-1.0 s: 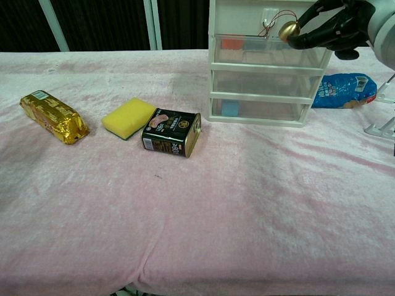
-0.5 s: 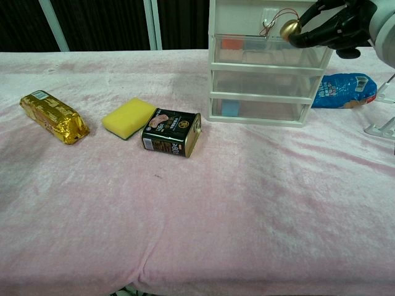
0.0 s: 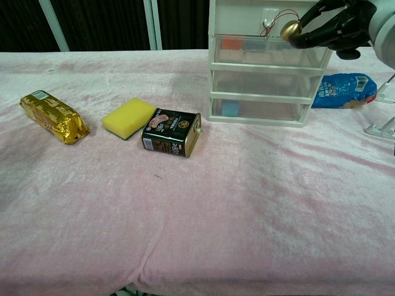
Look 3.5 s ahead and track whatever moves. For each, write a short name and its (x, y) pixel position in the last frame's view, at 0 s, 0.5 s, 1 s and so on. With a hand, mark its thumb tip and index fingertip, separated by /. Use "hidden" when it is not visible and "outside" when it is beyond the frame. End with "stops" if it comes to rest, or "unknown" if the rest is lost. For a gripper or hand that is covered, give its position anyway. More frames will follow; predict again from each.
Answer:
brass bell with red cord: (291, 30) (292, 33) (297, 42) (301, 65) (292, 82) (252, 93) (268, 96) (267, 96)
five-fingered robot hand: (299, 25)/(289, 39) (301, 29)/(291, 42) (305, 38)/(296, 50) (308, 60)/(299, 73) (311, 74)/(303, 91) (317, 68)/(305, 112) (335, 60)/(326, 119) outside

